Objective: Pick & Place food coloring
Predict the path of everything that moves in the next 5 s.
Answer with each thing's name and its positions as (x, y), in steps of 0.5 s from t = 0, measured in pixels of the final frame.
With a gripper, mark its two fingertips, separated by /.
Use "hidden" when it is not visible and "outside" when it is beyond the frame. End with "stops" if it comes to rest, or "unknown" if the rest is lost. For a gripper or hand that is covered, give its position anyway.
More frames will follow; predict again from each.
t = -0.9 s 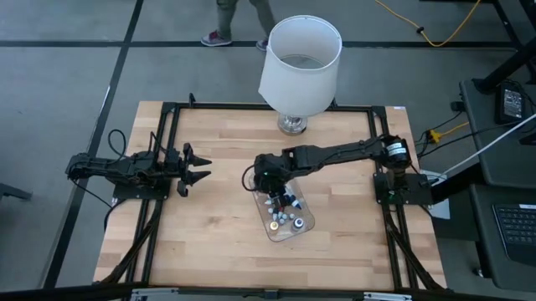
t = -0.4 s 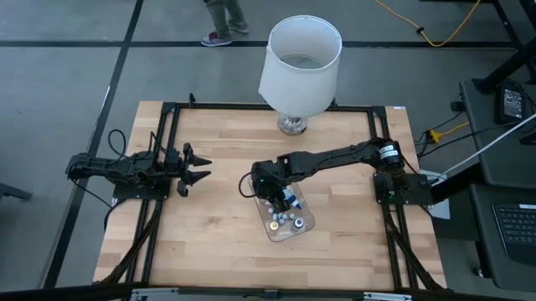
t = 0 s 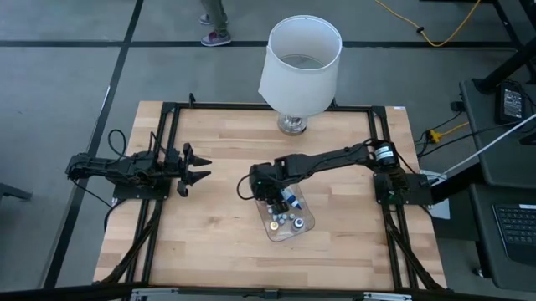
robot's right gripper: (265, 201)/(262, 192) (265, 201)/(261, 189) (260, 185)/(257, 173) (280, 150)/(280, 150) (337, 168)/(337, 168) (344, 180)/(344, 180) (344, 187)/(344, 187) (335, 180)/(335, 180) (333, 165)/(333, 164) (333, 168)/(333, 165) (336, 172)/(335, 169)

